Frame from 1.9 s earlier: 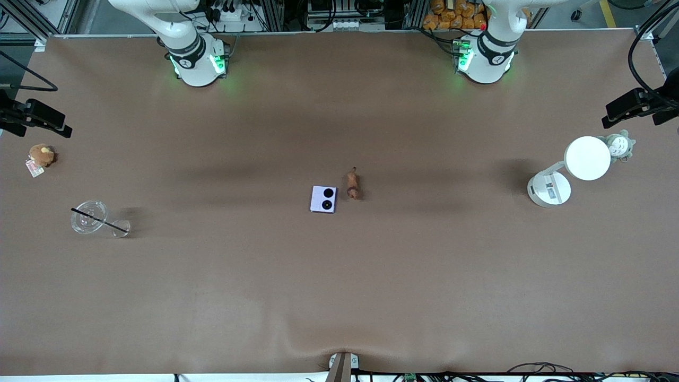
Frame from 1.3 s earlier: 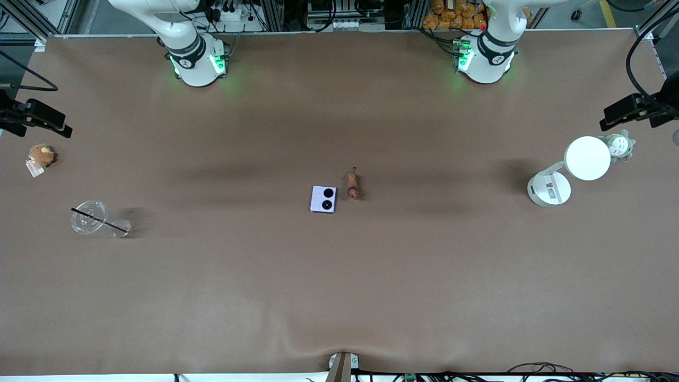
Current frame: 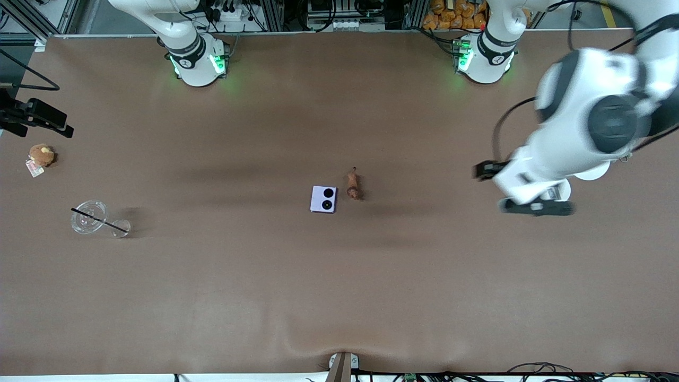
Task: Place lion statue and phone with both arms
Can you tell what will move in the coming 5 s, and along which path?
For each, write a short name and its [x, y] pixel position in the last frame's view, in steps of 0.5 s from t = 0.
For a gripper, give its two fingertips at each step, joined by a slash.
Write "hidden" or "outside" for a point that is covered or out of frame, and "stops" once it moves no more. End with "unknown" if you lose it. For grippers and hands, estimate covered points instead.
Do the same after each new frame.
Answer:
brown lion statue: [353, 185] [353, 185] [353, 185] hidden hidden hidden [387, 190] [437, 193] [481, 192] [507, 190] [510, 189]
robot's left gripper: [483, 179]/[523, 181] [402, 203]/[437, 204] [352, 201]/[382, 201] [341, 202]/[369, 200] [348, 198]/[369, 195] [352, 196]/[362, 195] [384, 204]/[395, 202] [434, 210]/[446, 209] [480, 203]/[491, 203] [509, 200]/[520, 201] [505, 200]/[516, 201]
robot's right gripper: [29, 133]/[71, 134] [29, 133]/[71, 134] [29, 133]/[71, 134] [29, 133]/[71, 134] [29, 133]/[71, 134] [29, 133]/[71, 134] [29, 133]/[71, 134] [28, 133]/[70, 134] [28, 133]/[71, 133] [55, 136]/[98, 134] [141, 151]/[182, 150]

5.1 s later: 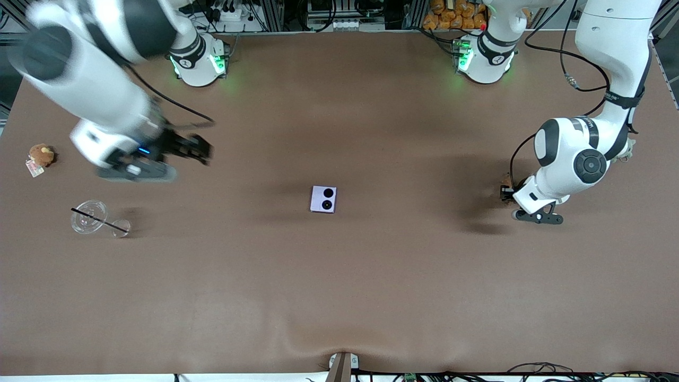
lavender flip phone: [324, 198] [324, 198] [324, 198] [324, 198] [324, 199] [317, 206] [268, 226] [188, 245] [158, 244] [149, 244] [147, 244]
robot's left gripper: [506, 200]/[517, 201] [504, 199]/[523, 201] [509, 202]/[538, 205] [538, 199]/[573, 203] [575, 178]/[618, 182] [615, 141]/[663, 145] [619, 131]/[668, 136] [611, 120]/[660, 127] [604, 117]/[651, 123] stops
robot's right gripper: [168, 161]/[207, 161] [262, 195]/[293, 196] [292, 202]/[320, 203] [307, 198]/[334, 201] [309, 199]/[336, 201] [312, 202]/[335, 204] [261, 227]/[285, 232] [167, 248]/[191, 250] [145, 246]/[169, 247] [138, 245]/[161, 247] [134, 244]/[160, 246]

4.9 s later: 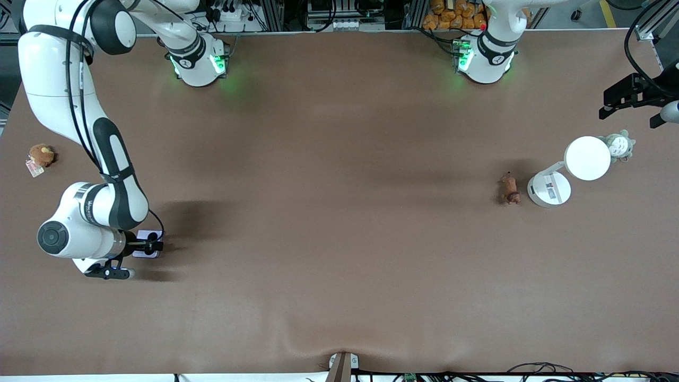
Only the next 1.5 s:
robot's right gripper: [136, 245]/[159, 246] [119, 243]/[147, 244] [71, 220]/[106, 218] [33, 165]/[75, 161]

